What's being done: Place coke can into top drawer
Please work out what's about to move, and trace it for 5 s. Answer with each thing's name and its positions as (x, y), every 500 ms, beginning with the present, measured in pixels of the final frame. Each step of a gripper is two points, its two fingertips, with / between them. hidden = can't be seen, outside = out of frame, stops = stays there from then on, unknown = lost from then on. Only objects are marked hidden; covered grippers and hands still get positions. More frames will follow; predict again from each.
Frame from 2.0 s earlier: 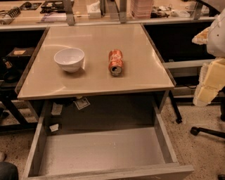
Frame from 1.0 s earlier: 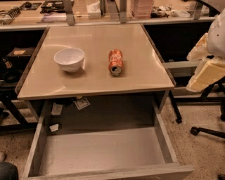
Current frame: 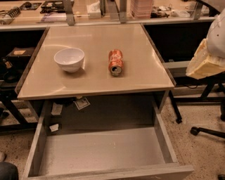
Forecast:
robot gripper with yellow fingers: (187, 75)/(187, 71) (187, 78)/(187, 68) (188, 88)/(188, 60) (189, 93)/(190, 49) (189, 98)/(192, 37) (170, 88)/(181, 32) (164, 84)/(178, 31) (149, 83)/(166, 29) (125, 78)/(144, 25) (123, 76)/(146, 27) (117, 71)/(149, 32)

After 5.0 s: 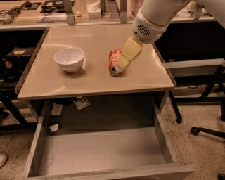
robot gripper with yellow fingers: (117, 71)/(149, 32) (118, 63)/(150, 32) (117, 60)/(149, 32) (108, 62)/(140, 39) (104, 62)/(137, 43) (101, 64)/(135, 45) (97, 65)/(132, 47) (96, 66)/(131, 50) (95, 67)/(130, 52) (97, 69)/(128, 55) (101, 69)/(126, 58)

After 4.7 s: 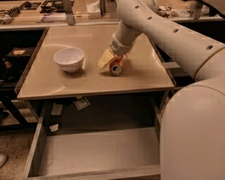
red coke can: (116, 62) (117, 62) (118, 61) (118, 60) (120, 60) (123, 63) (123, 67) (124, 71) (127, 80) (130, 90) (129, 92)
robot gripper with yellow fingers: (99, 70)/(127, 57) (102, 69)/(125, 58) (107, 67)/(124, 59) (110, 66)/(124, 59) (112, 65)/(126, 58) (114, 67)/(127, 60) (114, 70)/(128, 62) (114, 74)/(128, 66) (116, 83)/(131, 73) (118, 94)/(134, 83) (116, 96)/(133, 86)

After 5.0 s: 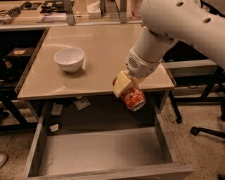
red coke can: (129, 92) (123, 107) (116, 122) (115, 125) (112, 134) (112, 138) (112, 142) stops
robot gripper with yellow fingers: (116, 96)/(133, 86) (110, 111)/(126, 100) (104, 125)/(120, 114) (103, 128)/(118, 117) (101, 136)/(115, 127) (101, 140)/(115, 131) (101, 144)/(115, 134) (101, 146)/(115, 137) (101, 146)/(115, 137) (100, 146)/(116, 136) (98, 146)/(120, 135)

